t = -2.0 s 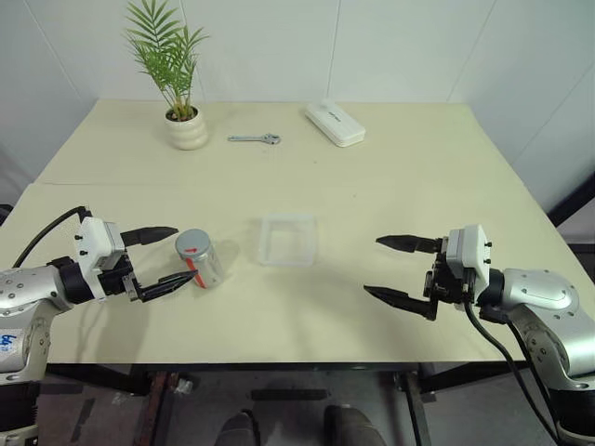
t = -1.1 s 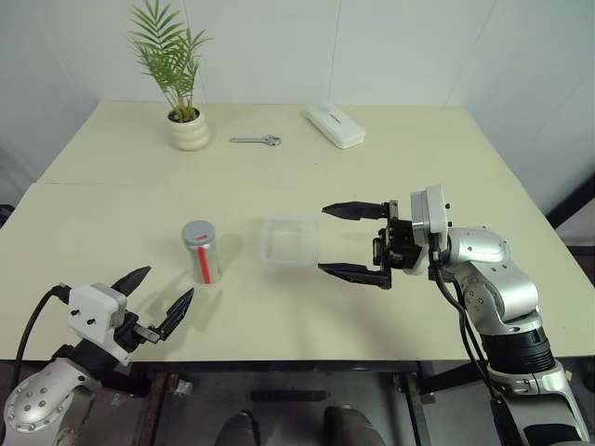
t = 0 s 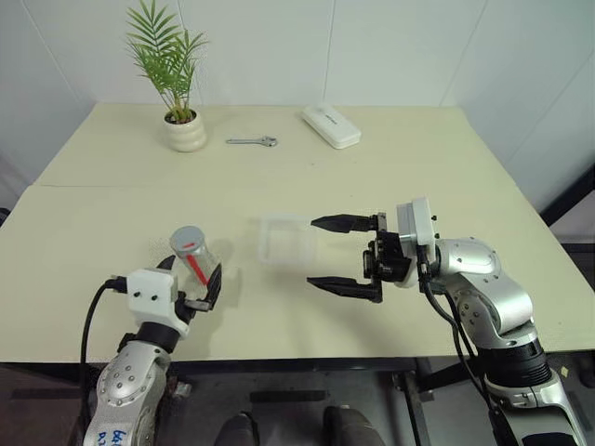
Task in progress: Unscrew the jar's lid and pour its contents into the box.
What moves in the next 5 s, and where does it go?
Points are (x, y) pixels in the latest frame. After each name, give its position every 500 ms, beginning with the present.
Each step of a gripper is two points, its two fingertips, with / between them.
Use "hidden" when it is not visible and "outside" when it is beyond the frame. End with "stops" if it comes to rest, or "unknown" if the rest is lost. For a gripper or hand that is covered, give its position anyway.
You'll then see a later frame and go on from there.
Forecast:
silver jar with red stripe: (195, 257) (198, 256) (198, 256) (201, 255) (182, 256) (189, 224) (235, 238) (237, 241) (239, 240) (253, 258) (237, 250)
grey lid with red arrow: (187, 240) (192, 238) (192, 236) (197, 236) (177, 239) (171, 196) (226, 210) (229, 213) (232, 214) (247, 234) (229, 225)
left gripper: (175, 255)/(220, 263) (172, 242)/(218, 248) (176, 242)/(223, 244) (178, 237)/(222, 236) (162, 236)/(202, 233) (210, 199)/(222, 216) (258, 217)/(265, 240) (263, 219)/(268, 243) (267, 219)/(272, 243) (273, 240)/(284, 272) (266, 232)/(271, 262)
right gripper: (311, 223)/(306, 280) (308, 222)/(303, 280) (308, 222)/(303, 280) (310, 224)/(302, 281) (308, 226)/(301, 282) (274, 163)/(256, 213) (227, 174)/(206, 219) (226, 189)/(205, 227) (223, 195)/(209, 229) (228, 217)/(234, 256) (232, 206)/(230, 260)

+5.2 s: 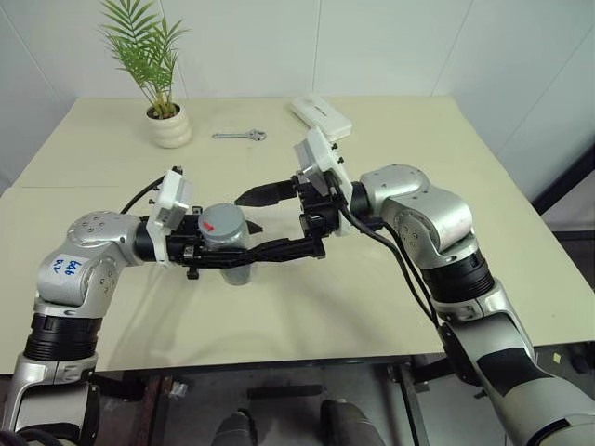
right gripper: (234, 202)/(229, 261) (231, 194)/(224, 251) (228, 187)/(221, 240) (243, 184)/(242, 234) (248, 190)/(248, 239) (212, 191)/(203, 241) (217, 184)/(207, 232) (256, 168)/(249, 211) (254, 170)/(245, 215) (213, 190)/(202, 238) (214, 190)/(205, 236)

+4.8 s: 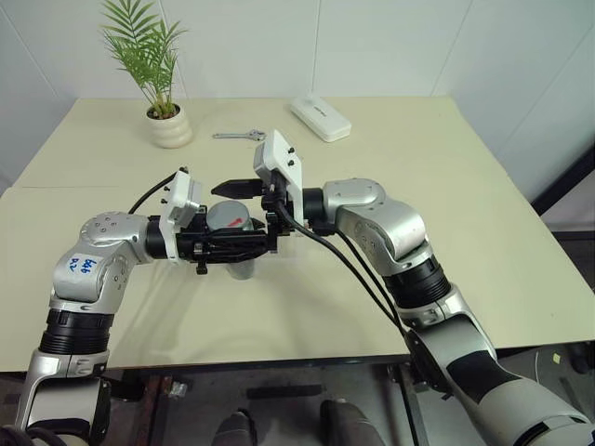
grey lid with red arrow: (228, 217) (227, 217) (227, 221) (230, 220) (233, 220) (235, 219) (235, 218) (233, 218) (233, 219) (233, 219) (247, 192)
right gripper: (210, 191)/(201, 238) (238, 182)/(229, 225) (311, 154)/(295, 187) (273, 167)/(260, 205) (236, 180)/(225, 223) (215, 189)/(206, 233) (223, 189)/(213, 233) (236, 189)/(228, 232) (258, 175)/(248, 216) (237, 177)/(231, 220) (240, 164)/(233, 198)

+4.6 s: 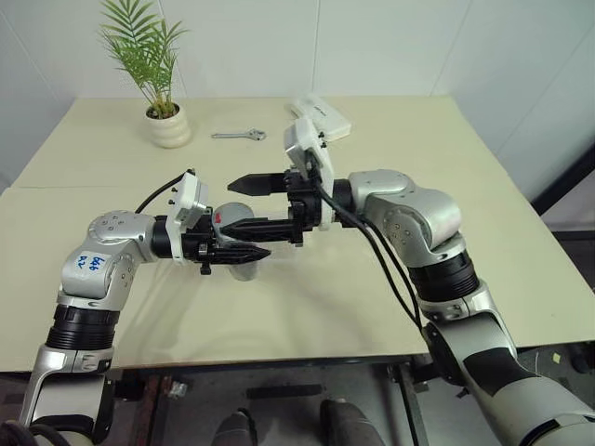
silver jar with red stripe: (239, 245) (237, 245) (235, 245) (232, 245) (228, 241) (224, 237) (222, 228) (213, 200) (214, 196) (231, 178) (251, 174)
grey lid with red arrow: (233, 219) (251, 186) (268, 152) (321, 167) (356, 220) (376, 254) (376, 256) (377, 257) hidden hidden hidden
left gripper: (268, 228)/(271, 252) (266, 228)/(270, 253) (265, 228)/(268, 253) (262, 228)/(265, 253) (258, 224)/(261, 248) (252, 220)/(257, 242) (245, 210)/(252, 229) (232, 184)/(244, 202) (231, 185)/(241, 202) (246, 175)/(257, 175) (264, 172)/(278, 166)
right gripper: (227, 187)/(219, 230) (244, 159)/(236, 190) (260, 131)/(253, 149) (316, 155)/(304, 170) (355, 207)/(339, 219) (375, 235)/(357, 249) (362, 206)/(342, 233) (307, 207)/(297, 248) (310, 214)/(297, 250) (315, 216)/(298, 248) (317, 218)/(299, 249)

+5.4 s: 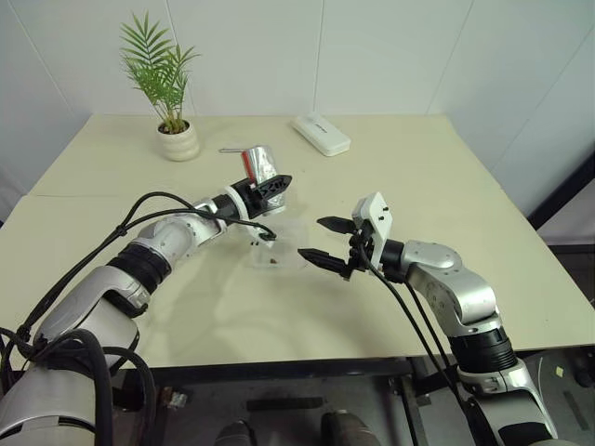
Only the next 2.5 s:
silver jar with red stripe: (264, 181) (226, 170) (145, 187) (113, 226) (107, 234) (104, 235)
left gripper: (276, 177)/(292, 177) (242, 170)/(249, 152) (133, 176)/(165, 174) (99, 212)/(131, 209) (89, 220)/(135, 217) (77, 234)/(125, 233)
right gripper: (316, 220)/(297, 250) (316, 221)/(297, 251) (315, 213)/(304, 256) (341, 204)/(328, 245) (337, 207)/(325, 248) (333, 210)/(322, 252)

